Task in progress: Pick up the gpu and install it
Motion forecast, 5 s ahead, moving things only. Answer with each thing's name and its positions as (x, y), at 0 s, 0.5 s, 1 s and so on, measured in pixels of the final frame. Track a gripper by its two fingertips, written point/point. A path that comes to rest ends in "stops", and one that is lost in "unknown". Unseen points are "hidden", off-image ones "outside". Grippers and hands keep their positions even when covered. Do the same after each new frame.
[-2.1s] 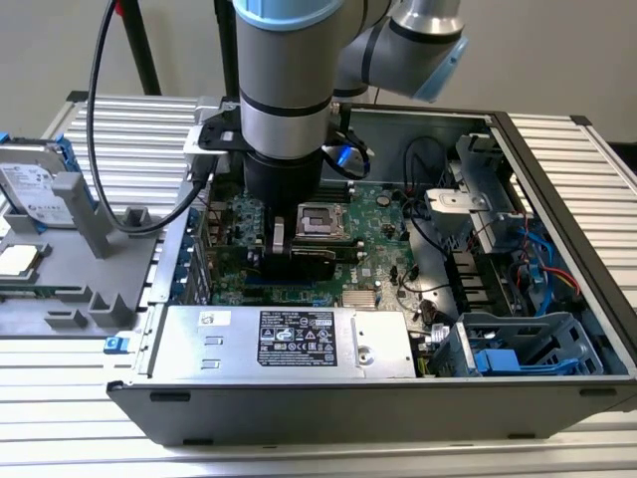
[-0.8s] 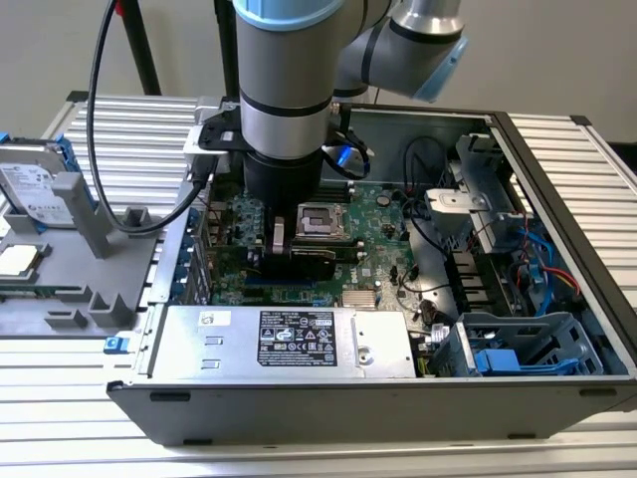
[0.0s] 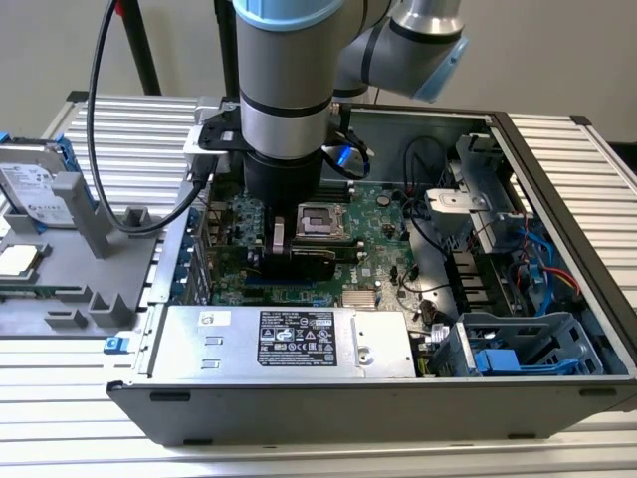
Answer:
gripper: (277, 261)/(277, 261) (277, 261)/(277, 261) (277, 261)/(277, 261) (277, 262)/(277, 262) (276, 263)/(276, 263) (276, 264)/(276, 264) (276, 266)/(276, 266) (276, 267)/(276, 267) (277, 256)/(275, 274) (278, 233)/(274, 288) (279, 222)/(275, 277)

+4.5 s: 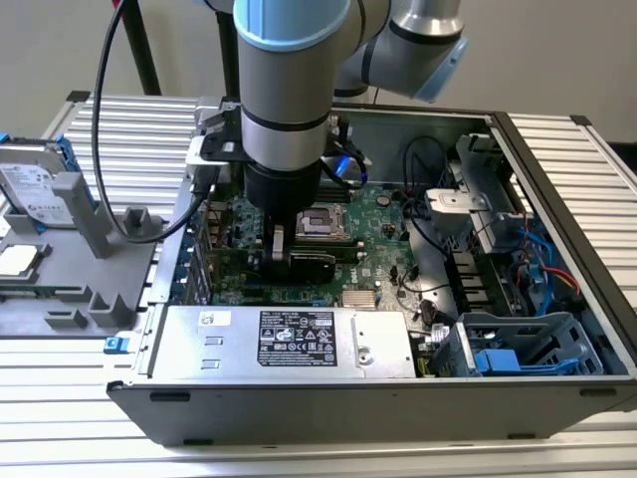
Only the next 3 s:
gripper: (278, 233)/(274, 288) (279, 222)/(275, 277) (279, 213)/(275, 268) (276, 246)/(276, 246) stops

